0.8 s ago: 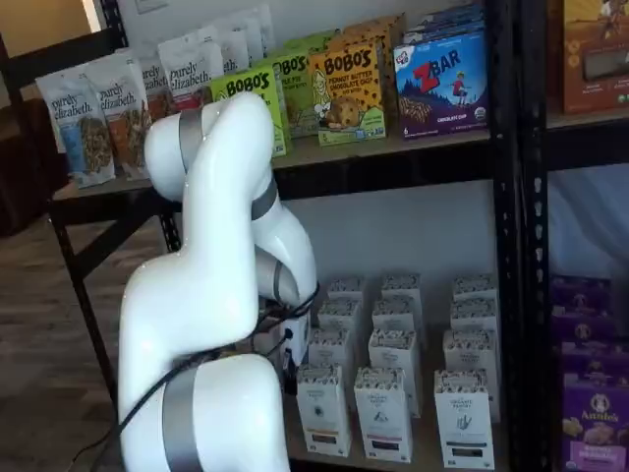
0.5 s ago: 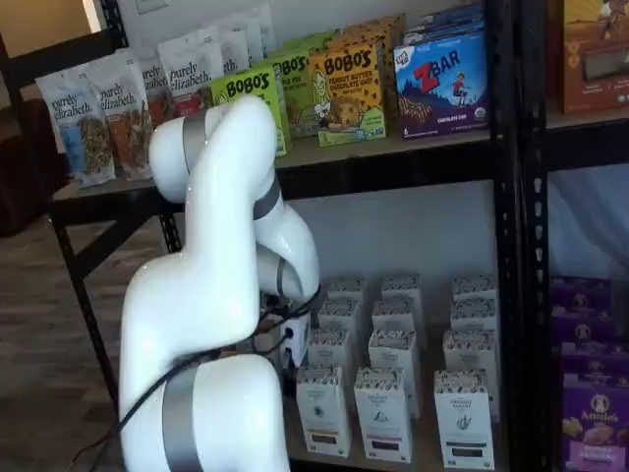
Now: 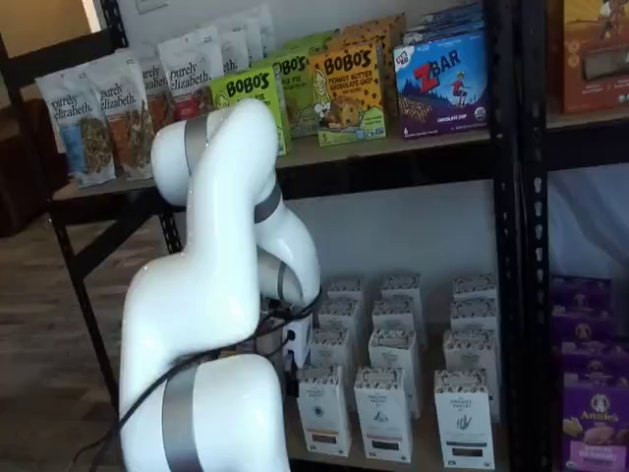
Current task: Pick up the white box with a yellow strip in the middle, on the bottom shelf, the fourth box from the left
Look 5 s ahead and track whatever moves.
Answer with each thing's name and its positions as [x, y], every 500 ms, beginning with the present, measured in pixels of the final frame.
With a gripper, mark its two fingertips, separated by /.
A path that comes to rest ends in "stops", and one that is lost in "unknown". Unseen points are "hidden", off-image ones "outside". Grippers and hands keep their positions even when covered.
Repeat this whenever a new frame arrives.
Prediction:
gripper: [293, 386]/[303, 357] [296, 384]/[306, 354] [301, 382]/[310, 351] [306, 382]/[315, 352] [310, 383]/[319, 353] [314, 386]/[322, 357] [316, 390]/[324, 361] [318, 393]/[326, 365] [318, 395]/[326, 367] [317, 394]/[323, 371] [316, 392]/[321, 374]

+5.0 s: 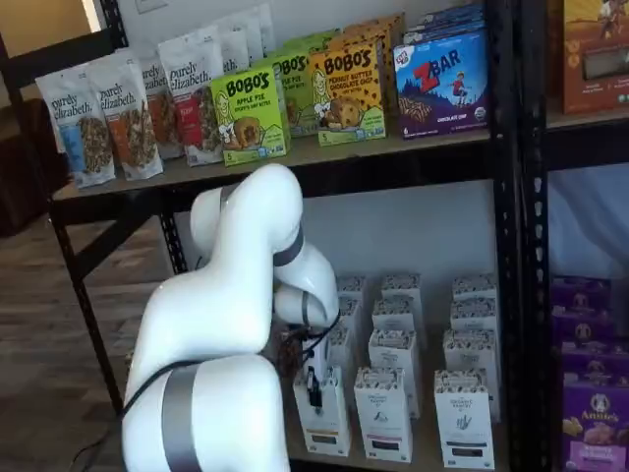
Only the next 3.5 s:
white box with yellow strip: [322, 411] [320, 414] [318, 418] [313, 422] [308, 424] [305, 420] [300, 413] [298, 406]
gripper: [316, 392]/[321, 374] [317, 392]/[321, 375] [313, 397]/[318, 380] [306, 404]/[311, 386] [300, 403]/[305, 385] [294, 400]/[300, 381] [287, 392]/[294, 372] [284, 380]/[291, 360]

